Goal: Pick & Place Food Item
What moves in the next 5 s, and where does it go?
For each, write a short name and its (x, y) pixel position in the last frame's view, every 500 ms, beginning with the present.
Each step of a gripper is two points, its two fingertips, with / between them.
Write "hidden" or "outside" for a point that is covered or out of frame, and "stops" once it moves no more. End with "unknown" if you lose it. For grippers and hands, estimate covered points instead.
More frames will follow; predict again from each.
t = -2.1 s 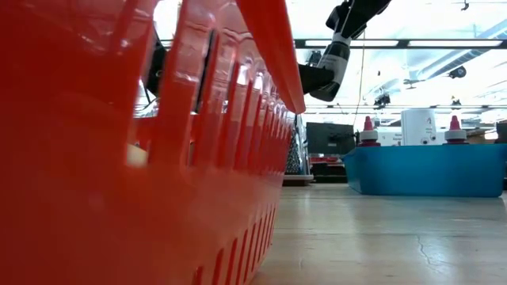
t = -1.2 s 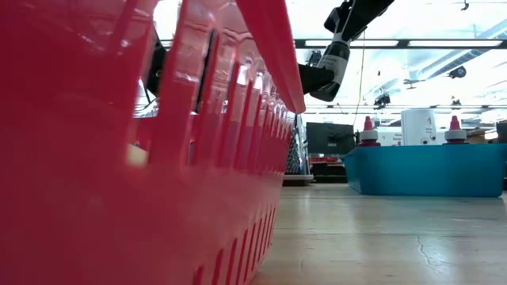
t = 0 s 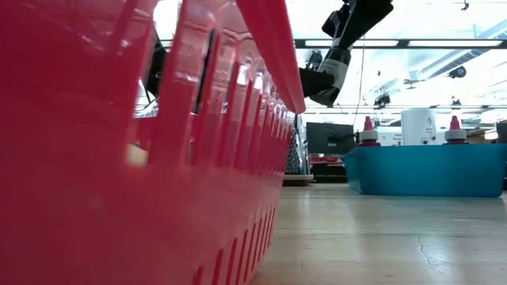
black squeeze bottle with white label: (335, 70) (335, 70) (341, 75) (363, 76) (387, 77) (392, 101) (390, 135) (385, 155) (383, 159) stops
robot's left gripper: (333, 64)/(334, 61) (333, 64)/(334, 61) (321, 47)/(319, 28) (281, 43)/(276, 24) (266, 65)/(259, 49) stops
robot's right gripper: (344, 49)/(337, 55) (344, 49)/(337, 55) (348, 54)/(341, 60) (366, 52)/(360, 58) (389, 59)/(383, 62) (391, 83)/(387, 85) (389, 126)/(386, 127) (384, 138)/(380, 139) (384, 143)/(381, 145) (383, 143)/(378, 145) (382, 141)/(374, 146)

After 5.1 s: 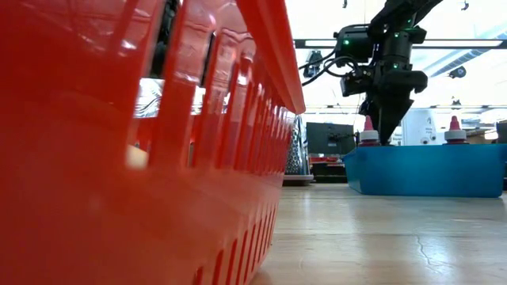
robot's left gripper: (267, 62)/(261, 46) (267, 62)/(261, 46) (266, 66)/(257, 49) (263, 77)/(254, 62) stops
robot's right gripper: (382, 141)/(374, 145) (371, 128)/(365, 131) (351, 96)/(345, 101) (358, 71)/(345, 77) (403, 53)/(379, 65) (490, 71)/(457, 86) outside outside outside outside outside

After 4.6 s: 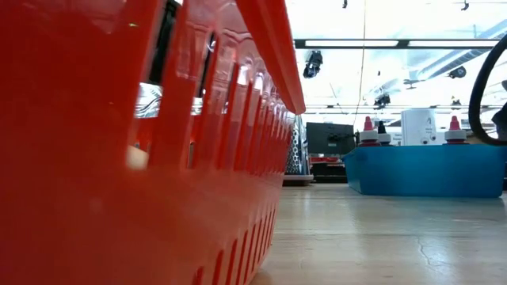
pink and beige toy ham: hidden hidden (486, 60) (426, 28) hidden (45, 51) (77, 91) (75, 104) (71, 109) stops
red plastic basket: (135, 142) (135, 142) (135, 142) (135, 142) (136, 142) (139, 142) (142, 142) (145, 143) stops
robot's left gripper: (263, 76)/(254, 61) (263, 76)/(254, 61) (262, 78)/(253, 63) (214, 30)/(198, 9) (181, 44)/(163, 22) (179, 60)/(164, 42) stops
robot's right gripper: outside outside outside outside outside outside (27, 44)/(45, 73) (10, 16)/(62, 83) outside/(89, 37) outside outside

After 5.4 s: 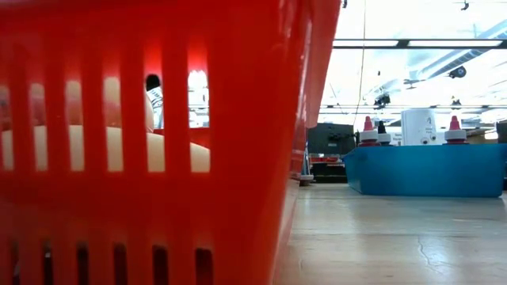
robot's left gripper: (180, 63)/(168, 44) (207, 65)/(203, 50) (226, 103)/(232, 97) (222, 118)/(228, 114) (222, 118)/(227, 115) (223, 118)/(227, 114) (225, 116)/(228, 112) (224, 117)/(226, 114) (223, 119)/(225, 116) (222, 119)/(225, 116) (219, 124)/(224, 123)
robot's right gripper: outside outside/(329, 10) (347, 15)/(333, 31) outside/(351, 11) outside/(349, 16) (377, 10)/(350, 30) (359, 4)/(340, 20) (352, 10)/(336, 26) stops

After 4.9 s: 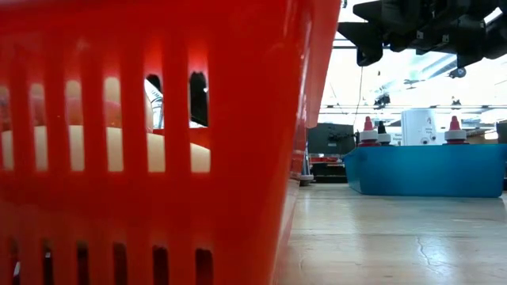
robot's left gripper: (220, 121)/(224, 119) (221, 135)/(227, 136) (215, 138)/(226, 139) (208, 146)/(221, 145) (206, 136)/(214, 134) (203, 147)/(210, 148) (222, 142)/(236, 140) (224, 148)/(242, 145) (213, 154)/(232, 154) (198, 157)/(214, 158) (191, 156)/(207, 158)

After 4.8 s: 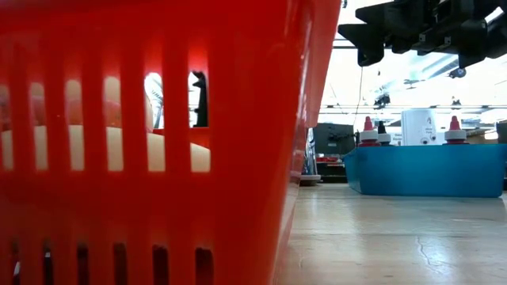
pink and beige toy ham: (70, 109) (70, 109) (70, 109) (74, 109) (69, 102) (62, 97) (53, 99) (50, 106) (56, 112) stops
red plastic basket: (149, 144) (149, 144) (149, 144) (151, 145) (144, 140) (135, 137) (130, 147) (126, 164) (126, 174) stops
robot's left gripper: (194, 157)/(210, 159) (198, 154)/(214, 154) (208, 159)/(223, 158) (207, 165)/(222, 165) (206, 167)/(220, 169) (201, 167)/(214, 169) (204, 168)/(211, 169) (208, 168)/(209, 168) (208, 168)/(209, 168) (210, 156)/(210, 156) (225, 117)/(225, 117)

